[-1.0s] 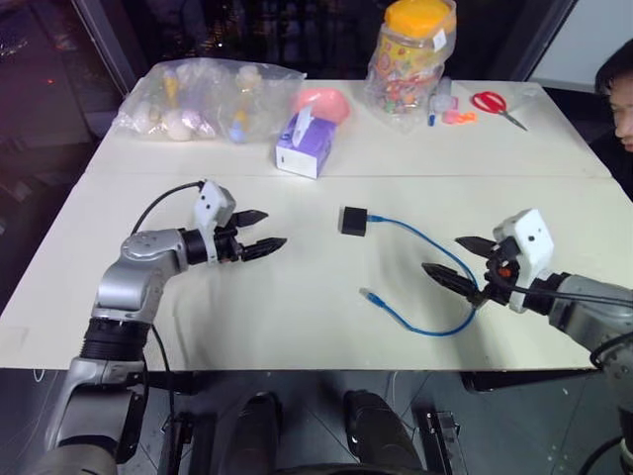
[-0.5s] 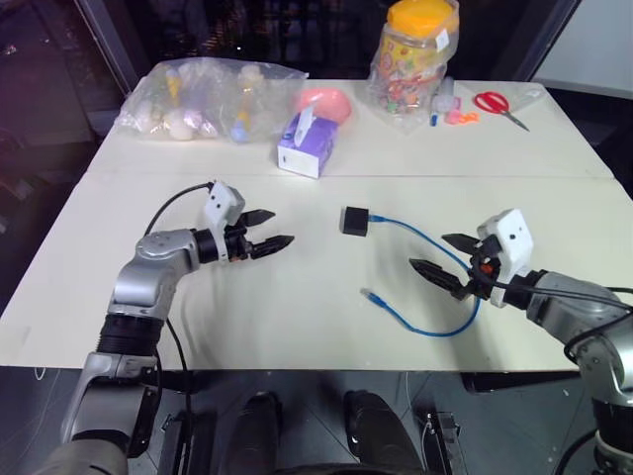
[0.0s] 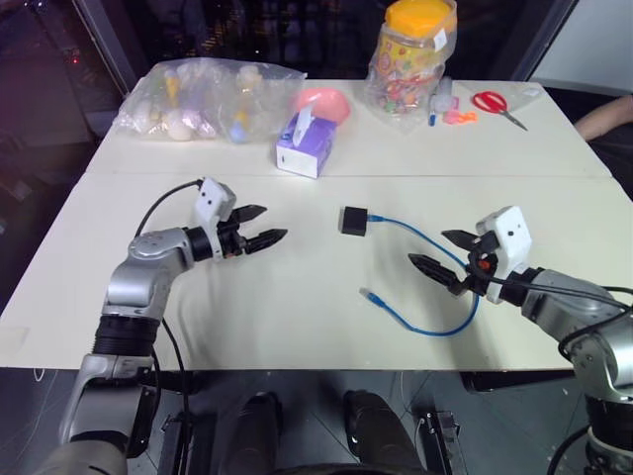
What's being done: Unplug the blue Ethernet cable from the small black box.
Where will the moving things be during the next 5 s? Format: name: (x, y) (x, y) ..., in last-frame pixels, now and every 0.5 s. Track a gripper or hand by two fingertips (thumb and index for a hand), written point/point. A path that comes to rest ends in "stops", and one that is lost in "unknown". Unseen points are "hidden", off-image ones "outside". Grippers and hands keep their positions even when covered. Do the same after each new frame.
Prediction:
small black box: (354, 221) (352, 221) (345, 221) (336, 197) (332, 168) (324, 154) (324, 151) (318, 135) (324, 143) (328, 149) (327, 148)
blue Ethernet cable: (425, 279) (423, 279) (417, 277) (413, 260) (413, 242) (410, 233) (405, 229) (405, 212) (413, 216) stops
left gripper: (267, 209)/(288, 231) (269, 193)/(285, 220) (264, 202)/(281, 229) (277, 180)/(293, 200) (298, 154)/(313, 168) (329, 148)/(331, 155) (327, 140)/(329, 145) (322, 118)/(322, 125) (330, 124)/(329, 131) (334, 130)/(333, 137) (332, 130)/(331, 137)
right gripper: (408, 254)/(441, 233) (390, 234)/(417, 207) (361, 229)/(378, 208) (359, 200)/(365, 190) (361, 168)/(363, 159) (357, 154)/(358, 145) (356, 178)/(374, 139) (370, 136)/(367, 122) (356, 143)/(354, 129) (346, 139)/(345, 130) (344, 134)/(344, 126)
human hand: outside outside outside outside outside outside outside (569, 130)/(576, 140) (573, 138)/(579, 147) (583, 149)/(588, 155) (593, 164)/(599, 171)

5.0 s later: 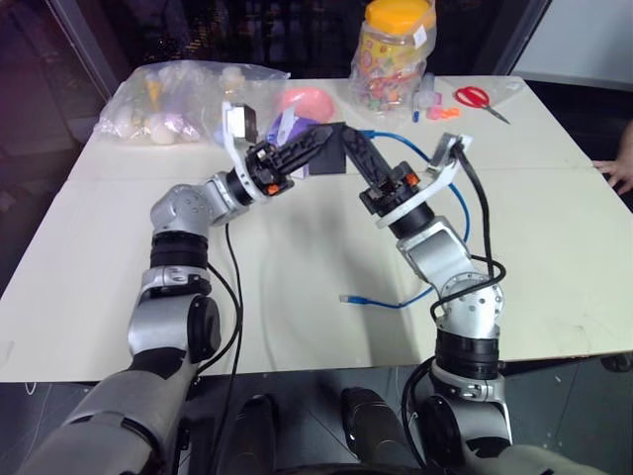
small black box: (327, 148) (327, 152) (325, 152) (324, 153) (313, 147) (320, 150) (320, 152) (324, 160) (300, 149) (330, 161) (361, 189)
blue Ethernet cable: (415, 220) (414, 222) (419, 225) (416, 223) (392, 219) (401, 220) (401, 221) (411, 222) (428, 234) (435, 259) (435, 266)
left gripper: (332, 130)/(331, 137) (333, 134)/(332, 140) (331, 134)/(330, 140) (329, 135)/(329, 141) (318, 130)/(316, 137) (326, 132)/(325, 139) (325, 135)/(324, 142) (330, 143)/(329, 149) (303, 131)/(303, 137) (335, 148)/(337, 154) (368, 179)/(371, 184)
right gripper: (344, 134)/(344, 126) (349, 137)/(348, 128) (353, 138)/(352, 128) (351, 139)/(350, 130) (363, 151)/(361, 139) (350, 159)/(348, 146) (341, 154)/(338, 142) (346, 149)/(346, 139) (395, 145)/(396, 137) (416, 182)/(419, 175) (393, 213)/(392, 201)

